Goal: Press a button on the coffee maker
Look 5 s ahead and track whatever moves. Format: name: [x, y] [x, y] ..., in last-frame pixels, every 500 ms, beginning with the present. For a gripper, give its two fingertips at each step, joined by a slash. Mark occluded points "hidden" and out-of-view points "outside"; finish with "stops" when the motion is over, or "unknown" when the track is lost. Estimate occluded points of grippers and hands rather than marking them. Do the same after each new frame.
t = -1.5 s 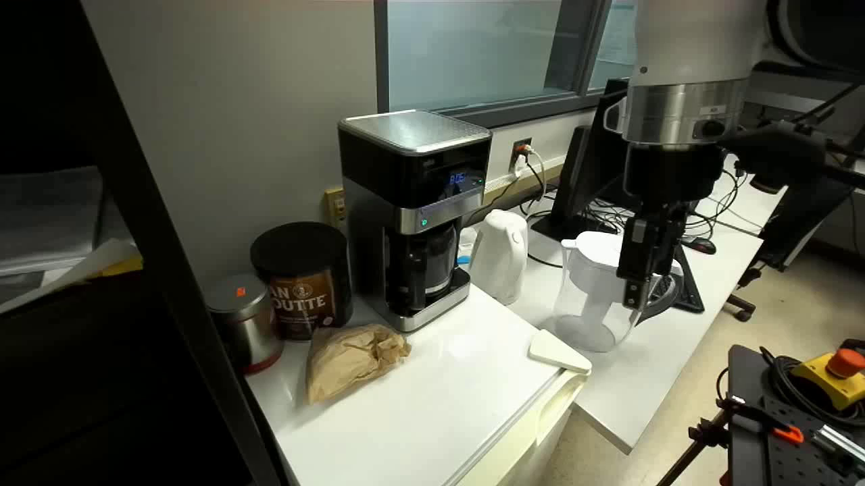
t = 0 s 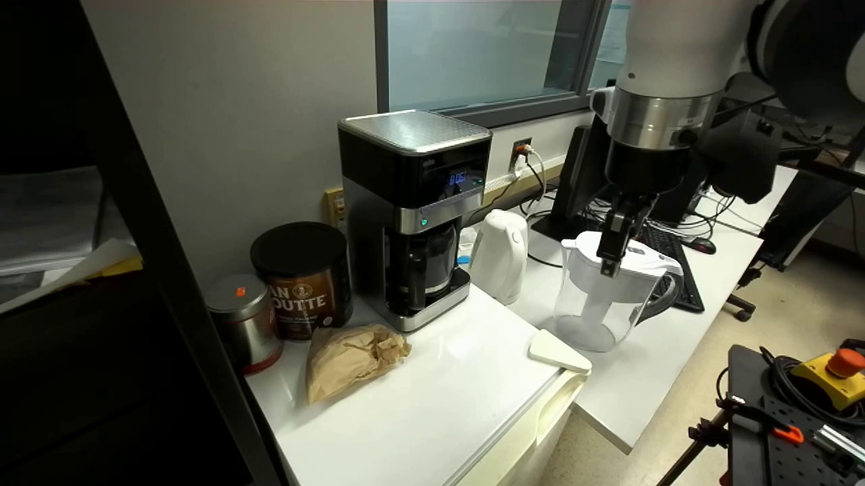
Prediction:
gripper: [629, 237]/[606, 273] [599, 218]/[586, 248] [566, 212]/[564, 218] [542, 205]/[542, 206] [519, 199]/[519, 199] [502, 198]/[501, 198] [491, 197]/[491, 198] [483, 198]/[482, 198] [476, 198]/[476, 199] [476, 199]/[476, 200] [483, 211]/[483, 212]

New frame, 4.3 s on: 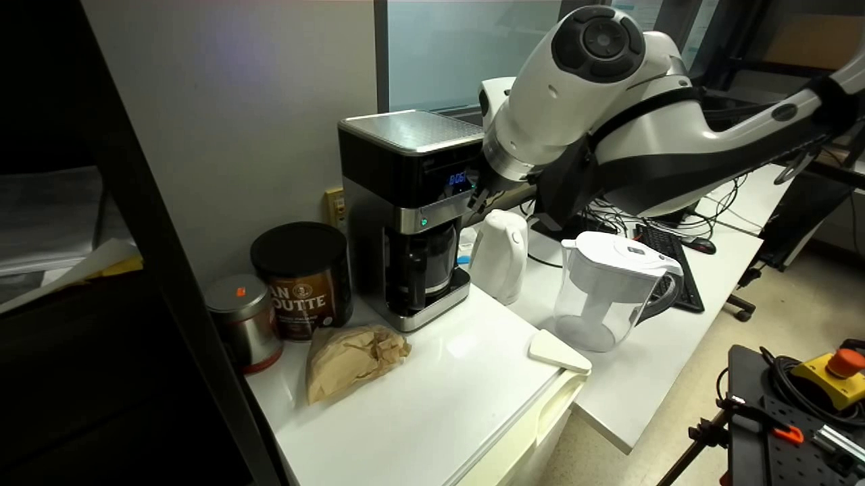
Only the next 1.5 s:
gripper: [476, 198]/[476, 199] [479, 208]/[479, 208] [496, 215]/[495, 216] [517, 216]/[517, 217]

